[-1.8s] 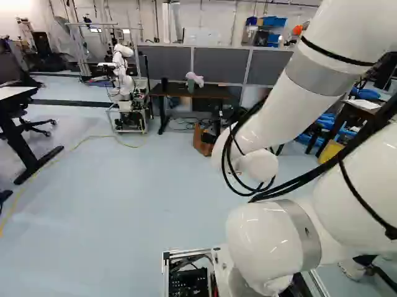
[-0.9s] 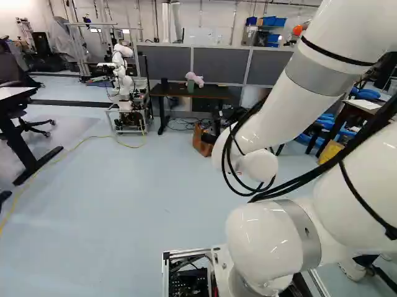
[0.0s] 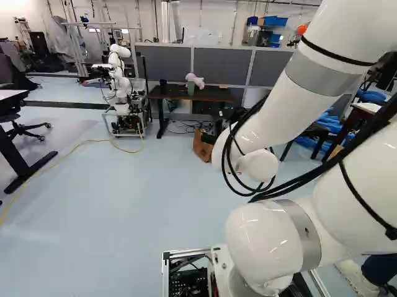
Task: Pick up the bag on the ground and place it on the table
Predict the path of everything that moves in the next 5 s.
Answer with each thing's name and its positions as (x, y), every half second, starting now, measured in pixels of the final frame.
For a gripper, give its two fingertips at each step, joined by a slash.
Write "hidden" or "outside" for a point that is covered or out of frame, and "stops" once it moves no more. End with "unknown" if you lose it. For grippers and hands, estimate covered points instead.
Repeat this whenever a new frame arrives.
brown paper bag: (205, 146) (205, 149) (204, 156) (204, 163) (207, 171) (210, 181) (213, 189) (215, 196) (216, 200) stops

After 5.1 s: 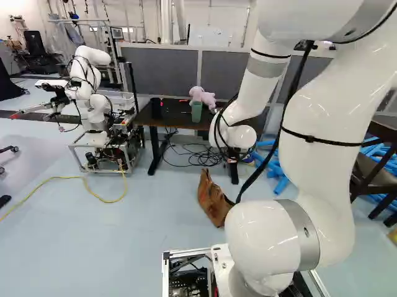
robot's right gripper: (207, 138)/(230, 137) (205, 142)/(226, 141) (204, 146)/(224, 145) (203, 151)/(222, 149) (203, 158)/(222, 156) (205, 164)/(223, 161) (205, 170)/(223, 167) (205, 176)/(222, 171) (206, 184)/(221, 176) (207, 190)/(221, 182) (207, 196)/(222, 188)

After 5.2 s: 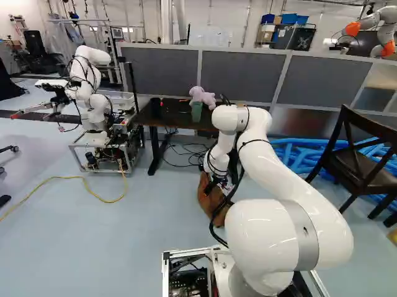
robot's right gripper: (207, 197)/(222, 189) (208, 198)/(221, 191) (214, 195)/(215, 195) (215, 194)/(215, 193) (215, 190)/(216, 190) (216, 189)/(217, 188) (216, 191)/(217, 190) (217, 193)/(217, 193) (218, 196)/(219, 196) (219, 195)/(220, 195) (220, 192)/(221, 191)

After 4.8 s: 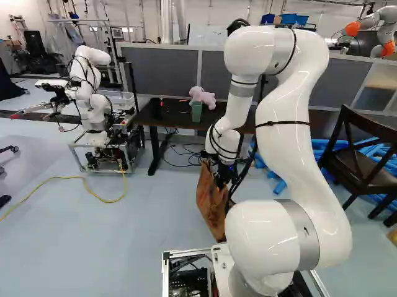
brown paper bag: (218, 202) (219, 200) (220, 198) (222, 195) (223, 191) (225, 185) (227, 179) (230, 174) (233, 168) (235, 163) (238, 156)
robot's right gripper: (220, 193)/(221, 193) (221, 190)/(221, 189) (222, 187)/(223, 187) (223, 184)/(224, 184) (225, 179)/(225, 179) (226, 173)/(226, 173) (227, 167)/(228, 167) (229, 162)/(229, 162) (230, 156)/(231, 156) (232, 149)/(233, 149) (235, 142)/(236, 141)

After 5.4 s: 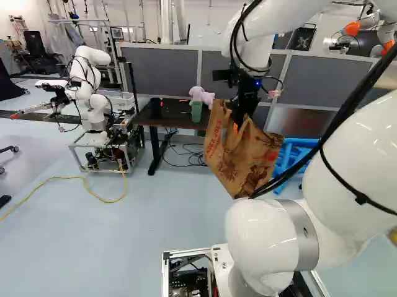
brown paper bag: (241, 150) (243, 140) (243, 132) (244, 127) stops
robot's right gripper: (237, 135)/(238, 135) (238, 125)/(239, 124) (239, 115)/(240, 115) stops

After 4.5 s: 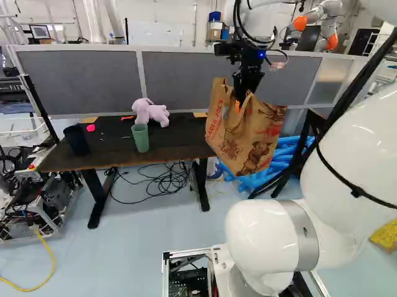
brown paper bag: (244, 127) (244, 127) (244, 127) (242, 126) (239, 123) (235, 120) (233, 123) (231, 127) (227, 132) (224, 136) (225, 138)
robot's right gripper: (239, 113)/(240, 113) (239, 113)/(240, 113) (239, 113)/(240, 113) (238, 112)/(239, 112) (236, 109)/(237, 109) (233, 106)/(234, 106) (231, 108)/(232, 108) (228, 114)/(229, 113) (223, 119)/(224, 119) (222, 125)/(222, 124) (220, 125)/(223, 124)

